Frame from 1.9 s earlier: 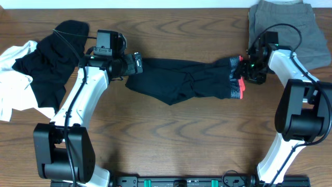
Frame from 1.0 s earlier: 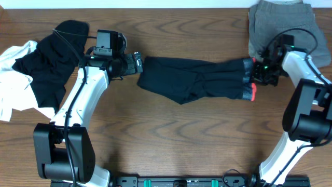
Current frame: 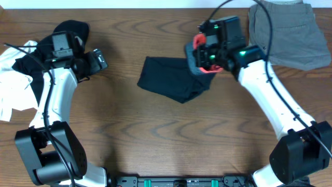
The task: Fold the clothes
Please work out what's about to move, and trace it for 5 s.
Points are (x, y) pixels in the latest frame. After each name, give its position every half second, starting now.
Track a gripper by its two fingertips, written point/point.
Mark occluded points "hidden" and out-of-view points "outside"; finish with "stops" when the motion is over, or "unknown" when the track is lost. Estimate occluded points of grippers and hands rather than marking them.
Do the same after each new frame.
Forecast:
black shorts with red waistband: (182, 73) (152, 75) (150, 74) (140, 77) (133, 79) stops
robot's left gripper: (82, 71)/(103, 61) (80, 73)/(101, 62) (80, 73)/(101, 62) (80, 73)/(101, 62) (79, 71)/(100, 60) (46, 72)/(65, 55) (43, 74)/(61, 55) (43, 74)/(62, 55) (45, 74)/(64, 56) (99, 65)/(117, 59) (115, 69)/(123, 68)
robot's right gripper: (190, 52)/(190, 52) (159, 58)/(159, 58) (162, 52)/(162, 52) (124, 76)/(130, 72) (132, 67)/(150, 59) (133, 73)/(145, 68) (135, 76)/(138, 75) (112, 78)/(112, 78) (111, 79)/(130, 69) (175, 45)/(198, 45) (189, 45)/(210, 46)

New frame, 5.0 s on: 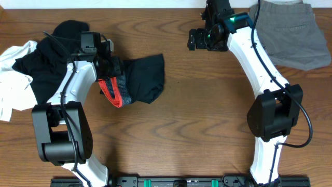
black shorts with red waistband: (133, 81) (129, 79) (127, 79) (127, 79) (127, 79) (127, 79) (127, 79) (126, 76) (126, 72) stops
robot's left gripper: (115, 69)/(123, 68) (109, 64)/(109, 64) (88, 67)/(100, 65) (100, 86)/(112, 82) (95, 81)/(107, 77) (96, 83)/(106, 79) (95, 82)/(105, 77) (100, 75)/(100, 74) (97, 53)/(102, 51) (85, 62)/(104, 54) (94, 76)/(114, 68)
robot's right gripper: (189, 45)/(210, 46) (189, 45)/(212, 46) (190, 48)/(213, 49) (190, 49)/(213, 49) (190, 49)/(213, 49) (190, 49)/(213, 49) (190, 49)/(213, 49) (190, 48)/(213, 48) (189, 47)/(212, 47) (188, 49)/(212, 49) (163, 54)/(185, 54)

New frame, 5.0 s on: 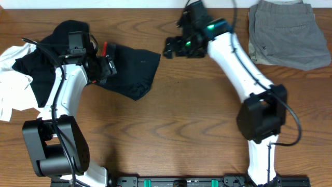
black shorts with red waistband: (127, 71) (127, 71) (127, 71) (124, 71) (122, 72) (123, 72) (172, 54) (180, 55) (182, 55) stops
robot's left gripper: (94, 76)/(114, 68) (100, 76)/(118, 74) (108, 73)/(109, 73) (90, 71)/(105, 67) (67, 82)/(82, 73) (65, 84)/(79, 75) (65, 85)/(80, 75) (73, 83)/(87, 72) (75, 82)/(89, 72) stops
robot's right gripper: (163, 54)/(185, 54) (143, 75)/(164, 78) (143, 75)/(164, 78) (136, 72)/(157, 76) (124, 88)/(146, 89) (139, 86)/(140, 86) (192, 66)/(192, 67) (192, 72)/(197, 73) (183, 61)/(207, 61) (193, 61)/(206, 59) (194, 70)/(194, 70)

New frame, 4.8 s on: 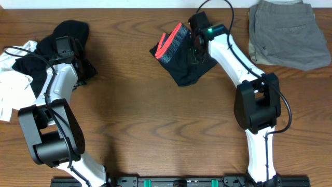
black shorts with red waistband: (183, 56) (183, 58) (183, 59) (180, 60) (178, 62) (176, 66) (162, 82) (162, 82) stops
robot's right gripper: (195, 62)/(195, 62) (187, 73)/(189, 73) (195, 65)/(212, 68) (186, 77)/(205, 84) (188, 77)/(205, 84) (175, 83)/(194, 82) (161, 88)/(180, 78) (169, 55)/(187, 44) (169, 53)/(181, 42) (152, 60)/(164, 46) (148, 62)/(161, 46)

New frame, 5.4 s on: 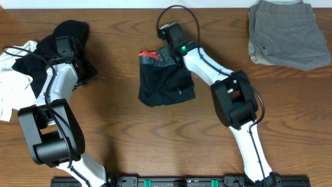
black shorts with red waistband: (165, 79) (178, 77) (171, 83) (167, 87) (166, 88) (164, 89) (162, 90) (164, 83) (185, 49) (222, 27) hidden
robot's right gripper: (163, 54)/(180, 45) (195, 61)/(216, 64) (184, 65)/(200, 57) (180, 69)/(193, 59) (182, 70)/(193, 62) (175, 78)/(184, 70) (166, 79)/(166, 79) (177, 62)/(177, 62) (197, 28)/(197, 28) outside outside

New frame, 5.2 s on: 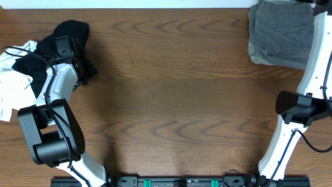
black shorts with red waistband: hidden hidden hidden (290, 0) (290, 5) (285, 21) (284, 32) stops
robot's right gripper: outside outside outside outside outside (294, 25)/(294, 25) (271, 47)/(285, 57) (307, 25)/(322, 37) (302, 44)/(311, 50) (306, 36)/(316, 41) (305, 56)/(305, 56)

